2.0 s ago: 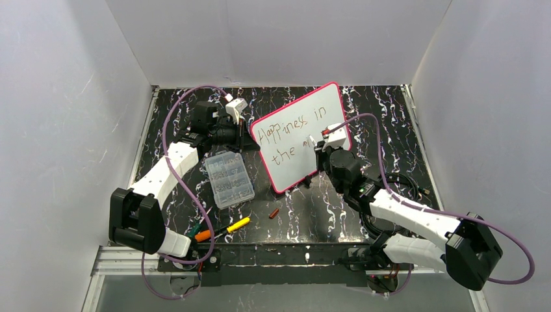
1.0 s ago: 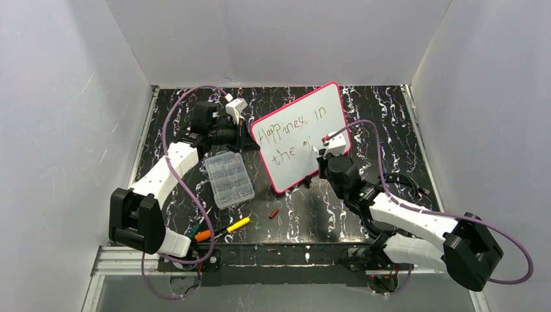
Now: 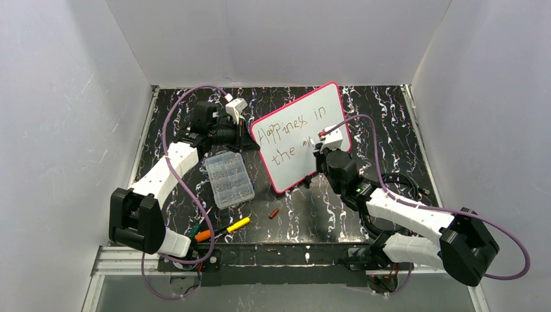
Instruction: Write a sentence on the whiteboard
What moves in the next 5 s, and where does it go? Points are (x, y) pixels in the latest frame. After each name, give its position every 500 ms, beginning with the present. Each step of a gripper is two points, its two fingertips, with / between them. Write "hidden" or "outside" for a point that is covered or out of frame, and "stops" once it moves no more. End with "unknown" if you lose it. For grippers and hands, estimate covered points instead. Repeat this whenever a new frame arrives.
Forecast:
white marker pen: (316, 148) (317, 149) (318, 151) (317, 150) (319, 148) (323, 151) (324, 153) (326, 152) (331, 155) (327, 163) (322, 172)
robot's left gripper: (260, 148)/(260, 148) (260, 148)/(260, 148) (260, 148)/(260, 148) (260, 148)/(260, 148) (260, 148)/(260, 148) (260, 148)/(260, 148) (260, 148)/(260, 148) (260, 148)/(260, 148) (255, 148)/(261, 150) (249, 148)/(258, 151) (239, 146)/(249, 153)
robot's right gripper: (317, 149)/(319, 149) (317, 149)/(319, 149) (318, 153)/(321, 153) (318, 151)/(320, 150) (319, 148)/(322, 148) (323, 149)/(326, 149) (323, 154)/(326, 153) (324, 153)/(326, 153) (333, 154)/(335, 154) (338, 163)/(340, 163) (326, 170)/(328, 169)

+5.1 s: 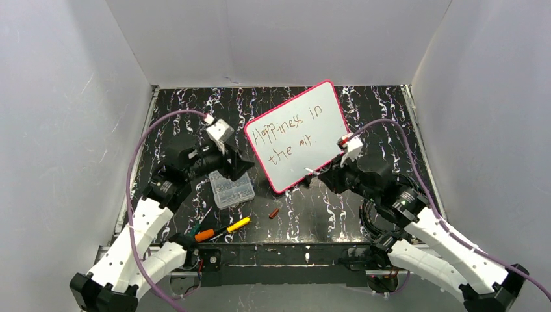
white marker pen: (320, 175) (314, 192) (316, 196) (320, 200) (324, 198) (325, 191) (315, 193) (307, 198) (305, 204) stops
red marker cap: (274, 213) (274, 213) (274, 213) hidden hidden hidden (283, 199) (278, 201) (278, 204) stops
robot's left gripper: (245, 153)/(254, 162) (268, 199)/(276, 209) (269, 211)/(278, 219) (269, 214)/(275, 219) (274, 213)/(275, 215) (276, 211)/(277, 212) (277, 192)/(278, 193) (276, 206)/(276, 207) stops
robot's right gripper: (319, 175)/(322, 174) (311, 191)/(313, 190) (317, 197)/(319, 197) (318, 199)/(320, 198) (326, 196)/(328, 196) (326, 193)/(327, 193) (316, 190)/(317, 190) (308, 201)/(309, 200) (308, 208)/(309, 207) stops

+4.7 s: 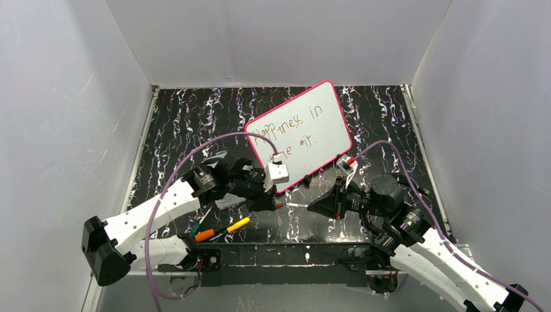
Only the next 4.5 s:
white marker pen: (304, 206) (304, 207) (302, 208) (302, 212) (303, 218) (304, 219) (303, 220) (305, 218) (308, 215) (310, 212)
red marker cap: (278, 206) (278, 206) (279, 208) (279, 213) (280, 220) (281, 223) (281, 225) (285, 220) (290, 214) (294, 209)
robot's left gripper: (276, 207)/(276, 209) (276, 208)/(276, 209) (276, 209)/(276, 210) (276, 212)/(277, 213) (279, 222)/(279, 223) (280, 224)/(280, 226) (281, 225)/(281, 227) (293, 218)/(293, 218) (269, 174)/(281, 187) (205, 151)/(230, 151)
robot's right gripper: (308, 206)/(309, 205) (307, 207)/(308, 206) (307, 208)/(308, 207) (306, 211)/(306, 209) (303, 217)/(304, 216) (299, 219)/(299, 218) (298, 220)/(299, 220) (296, 219)/(296, 219) (305, 208)/(308, 207) (325, 178)/(349, 179)

